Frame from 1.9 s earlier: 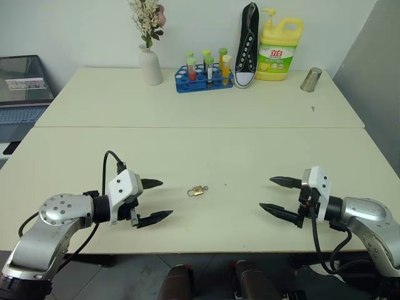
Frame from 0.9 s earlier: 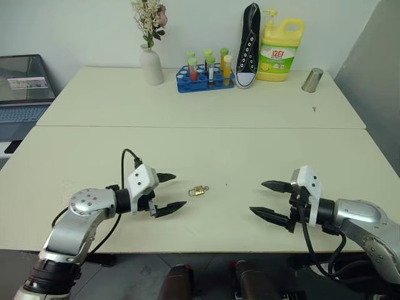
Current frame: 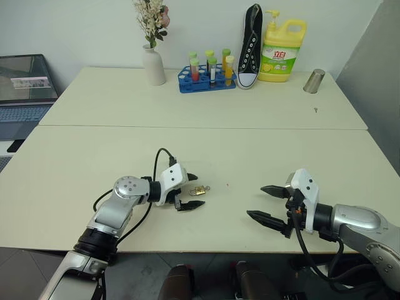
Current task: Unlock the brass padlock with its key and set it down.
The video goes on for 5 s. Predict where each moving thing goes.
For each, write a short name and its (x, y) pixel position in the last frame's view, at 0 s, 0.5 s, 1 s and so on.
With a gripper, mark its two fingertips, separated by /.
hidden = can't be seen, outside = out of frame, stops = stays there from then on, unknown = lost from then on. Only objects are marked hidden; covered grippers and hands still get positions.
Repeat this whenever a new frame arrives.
brass padlock: (196, 191) (199, 193) (226, 177) (232, 174) (227, 174) (227, 175) (226, 176) (227, 178) (226, 177) (225, 176) (225, 174)
small silver key: (205, 188) (209, 191) (236, 177) (243, 175) (239, 174) (238, 176) (237, 176) (238, 178) (237, 178) (236, 175) (236, 173)
left gripper: (198, 178)/(205, 202) (204, 188)/(206, 197) (233, 172)/(232, 182) (240, 168)/(238, 179) (235, 168)/(232, 179) (234, 169)/(231, 180) (233, 170)/(231, 180) (234, 173)/(232, 182) (233, 172)/(230, 182) (233, 171)/(230, 181) (233, 168)/(230, 179)
right gripper: (261, 188)/(246, 211) (260, 188)/(246, 211) (274, 192)/(256, 212) (274, 181)/(257, 202) (257, 168)/(245, 187) (242, 167)/(235, 184) (236, 173)/(234, 178) (236, 177)/(235, 179) (234, 177)/(234, 179) (233, 174)/(233, 176) (240, 164)/(232, 176)

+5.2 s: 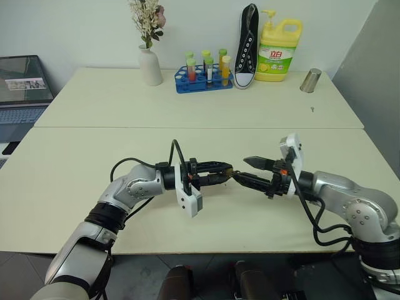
brass padlock: (225, 172) (226, 172) (226, 172) (227, 171) (234, 167) (233, 164) (232, 163) (231, 164) (232, 166) stops
left gripper: (233, 166)/(229, 178) (234, 166)/(231, 178) (234, 166)/(230, 178) (232, 161)/(230, 177) (224, 136)/(230, 163) (221, 145)/(225, 156) (225, 167)/(225, 169) (228, 167)/(228, 169) (231, 167)/(231, 169) (233, 162)/(232, 164) (230, 160)/(230, 162)
right gripper: (243, 159)/(232, 176) (233, 163)/(226, 176) (227, 168)/(225, 174) (227, 169)/(225, 173) (236, 165)/(234, 170) (236, 162)/(234, 167) (236, 161)/(234, 166) (235, 163)/(233, 168) (235, 164)/(233, 170) stops

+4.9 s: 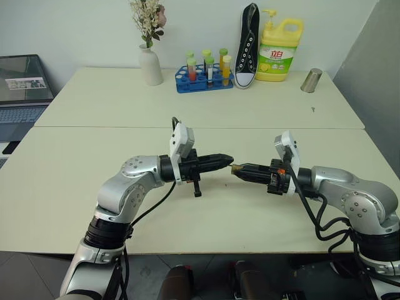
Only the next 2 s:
brass padlock: (234, 167) (233, 170) (228, 182) (224, 194) (226, 195)
left gripper: (234, 159)/(233, 161) (217, 164)/(216, 172) (204, 174)/(201, 208) (203, 174)/(201, 209) (207, 181)/(204, 216)
right gripper: (236, 166)/(234, 172) (235, 169)/(233, 175) (231, 182)/(229, 188) (226, 195)/(224, 199) (229, 196)/(223, 202)

